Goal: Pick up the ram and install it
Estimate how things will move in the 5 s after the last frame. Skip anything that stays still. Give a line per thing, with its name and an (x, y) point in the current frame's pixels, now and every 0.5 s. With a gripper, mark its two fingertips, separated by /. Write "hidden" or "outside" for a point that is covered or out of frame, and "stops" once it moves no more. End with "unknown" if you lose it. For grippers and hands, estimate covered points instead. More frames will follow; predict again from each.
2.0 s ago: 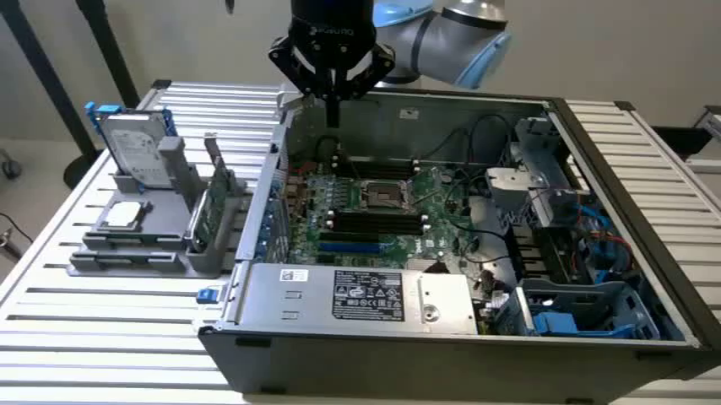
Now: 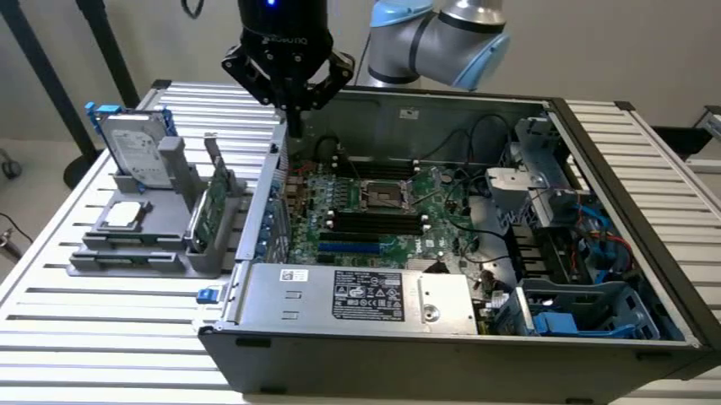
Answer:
gripper: (293, 134)/(293, 134) (273, 137)/(272, 137) (253, 139)/(252, 139) (233, 141)/(232, 141) (213, 145)/(212, 145) (193, 148)/(192, 148) (173, 152)/(173, 152) (154, 156)/(153, 156) (135, 160)/(134, 160) (116, 165)/(115, 164) (97, 169)/(97, 169)

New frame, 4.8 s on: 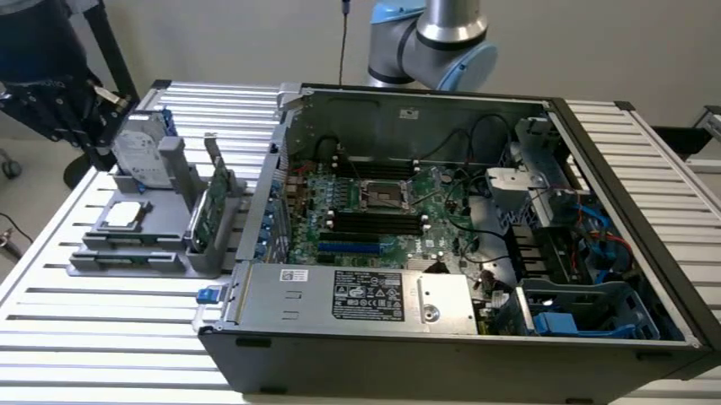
gripper: (105, 167)/(104, 167) (87, 171)/(86, 171) (78, 177)/(77, 177) (80, 182)/(80, 182) stops

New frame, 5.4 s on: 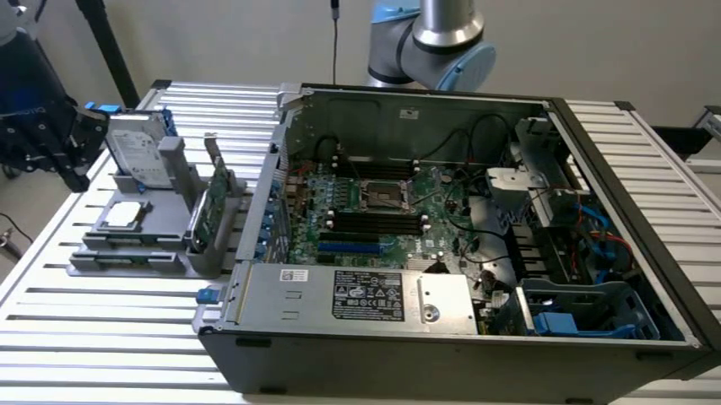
gripper: (81, 188)/(80, 188) (80, 189)/(80, 189) (81, 190)/(80, 190) (81, 192)/(81, 192) (82, 194)/(81, 194) (83, 196)/(82, 196) (83, 198)/(83, 199) (84, 201)/(84, 201) (85, 203)/(85, 203) stops

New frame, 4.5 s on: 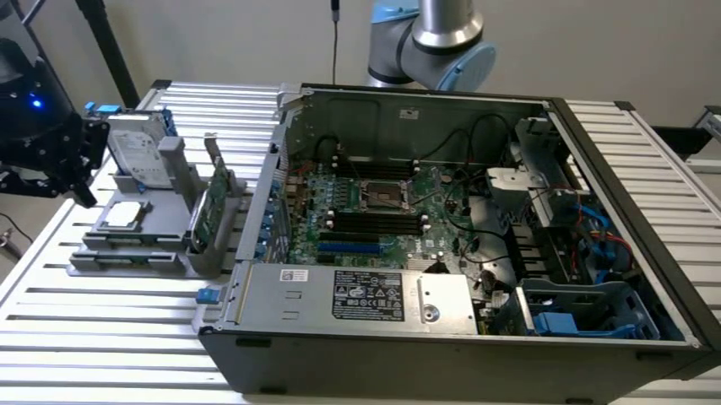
gripper: (86, 205)/(85, 205) (86, 206)/(86, 207) (87, 208)/(86, 208) (87, 209)/(87, 210) (89, 212)/(88, 212) (94, 215)/(94, 216) (102, 217)/(98, 223) (109, 214)/(97, 233) (113, 217)/(98, 240) (116, 222)/(101, 245) (117, 228)/(103, 251)

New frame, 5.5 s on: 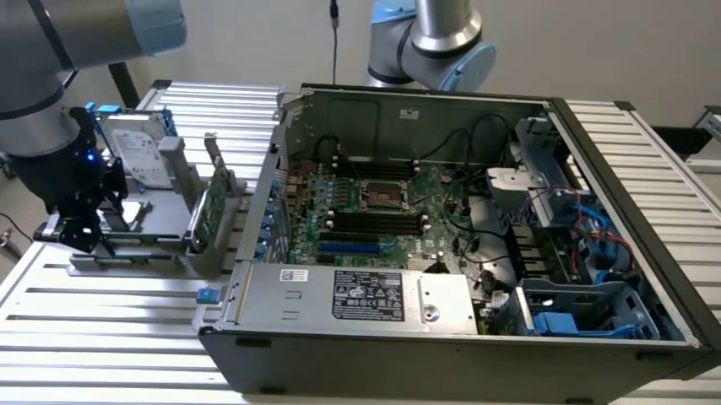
gripper: (119, 232)/(105, 255) (121, 236)/(108, 259) (123, 240)/(110, 263) (126, 244)/(113, 267) (128, 248)/(116, 271) (129, 249)/(117, 272) (129, 248)/(117, 271) (129, 247)/(117, 270) stops

